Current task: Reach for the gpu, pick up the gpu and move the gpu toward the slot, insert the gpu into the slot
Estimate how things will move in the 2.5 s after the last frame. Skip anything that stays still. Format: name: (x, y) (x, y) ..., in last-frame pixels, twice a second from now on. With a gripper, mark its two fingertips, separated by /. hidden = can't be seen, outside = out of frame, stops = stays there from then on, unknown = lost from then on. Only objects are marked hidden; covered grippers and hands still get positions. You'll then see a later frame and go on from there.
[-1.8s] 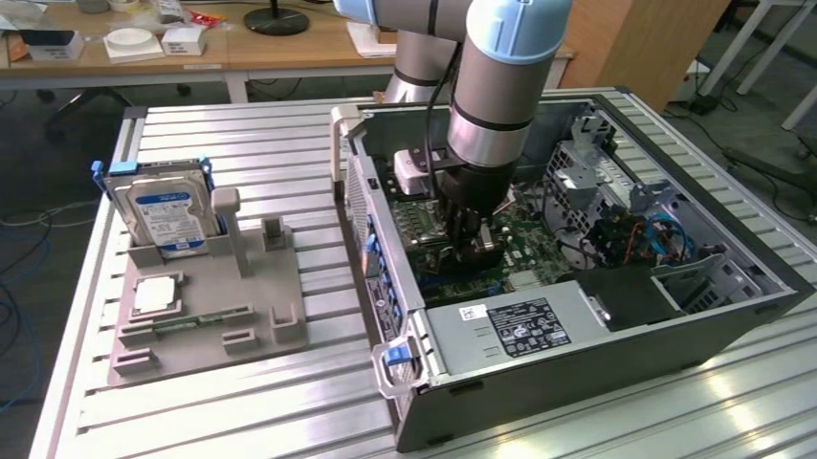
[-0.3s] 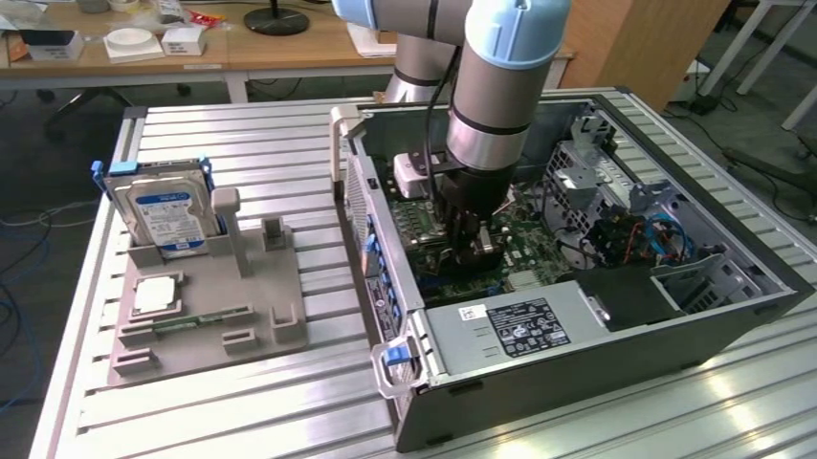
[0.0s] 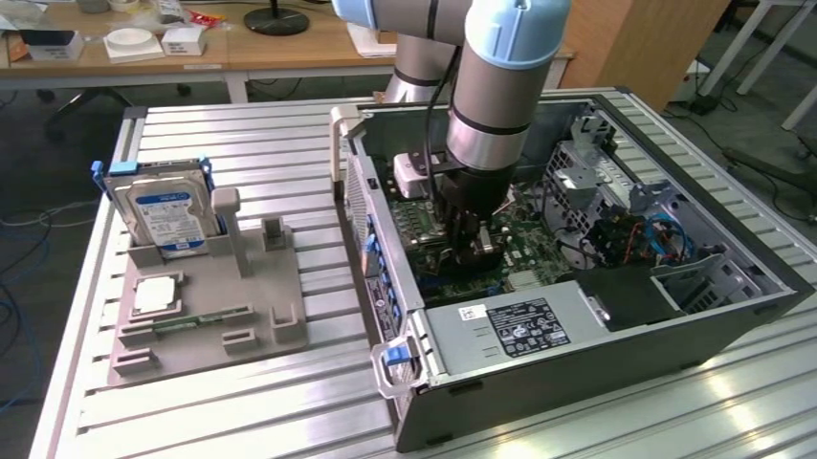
gripper: (450, 257)/(454, 266) (449, 254)/(454, 265) (451, 247)/(457, 260) (453, 239)/(459, 253) (454, 242)/(458, 250) (456, 246)/(456, 246)

